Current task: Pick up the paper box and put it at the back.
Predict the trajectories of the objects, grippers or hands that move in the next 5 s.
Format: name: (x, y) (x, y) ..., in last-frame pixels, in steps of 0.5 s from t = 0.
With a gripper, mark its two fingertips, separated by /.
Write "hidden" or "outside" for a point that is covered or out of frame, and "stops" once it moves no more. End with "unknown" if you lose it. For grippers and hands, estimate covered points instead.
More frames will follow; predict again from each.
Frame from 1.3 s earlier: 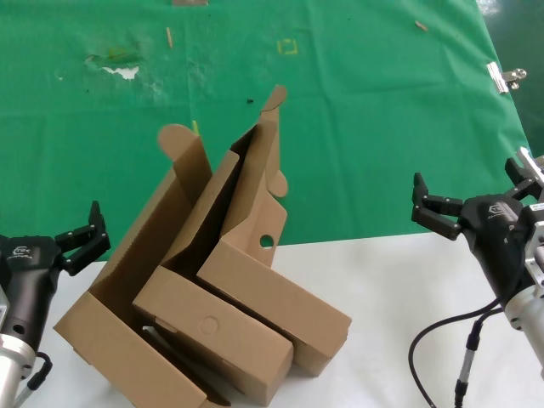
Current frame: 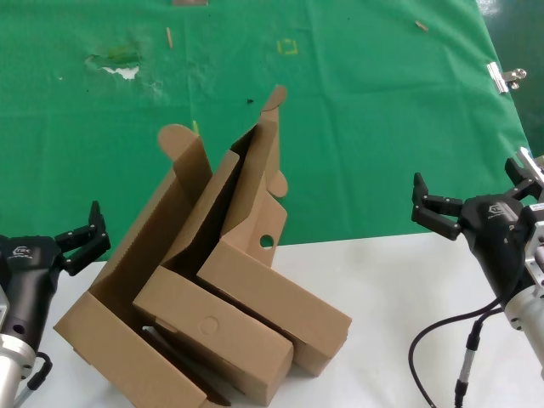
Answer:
brown cardboard box with a hole in its lid flap: (269, 253) (269, 253) (269, 253) (269, 253) (269, 253) (269, 253) (267, 244) (265, 235) (264, 226) (410, 196) (396, 117)
robot's left gripper: outside/(92, 207) outside/(92, 207) outside/(92, 207) outside/(91, 206) (3, 205)/(86, 203) (23, 198)/(71, 197) (38, 195)/(57, 195) (45, 195)/(51, 194) stops
robot's right gripper: (421, 177)/(510, 163) (421, 177)/(510, 163) (421, 177)/(510, 163) (391, 204)/(479, 182) (408, 318)/(465, 239) outside/(394, 337) (326, 403)/(349, 315) (313, 386)/(332, 315) (313, 350)/(326, 312) (349, 288)/(356, 276) (368, 242)/(369, 237)

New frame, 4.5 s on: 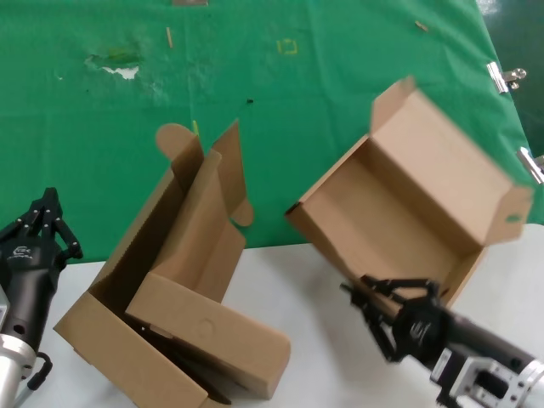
brown cardboard box with a hole in its lid flap: (410, 196) (396, 117) (378, 143) (392, 143) (394, 133) (393, 129) (395, 135) (396, 139) stops
robot's left gripper: (45, 195)/(51, 194) (45, 195)/(51, 194) (45, 195)/(51, 194) (45, 195)/(51, 194) (45, 195)/(51, 194) (45, 195)/(51, 194) (45, 195)/(51, 194) (45, 195)/(51, 194) (45, 195)/(51, 194) (41, 195)/(55, 195) (29, 197)/(66, 196)
robot's right gripper: (349, 288)/(356, 276) (368, 242)/(369, 237) (360, 257)/(361, 253) (376, 258)/(376, 254) (391, 243)/(391, 239) (390, 234)/(389, 228) (409, 222)/(409, 206) (449, 231)/(454, 183) (538, 174)/outside (534, 178)/outside (514, 184)/outside

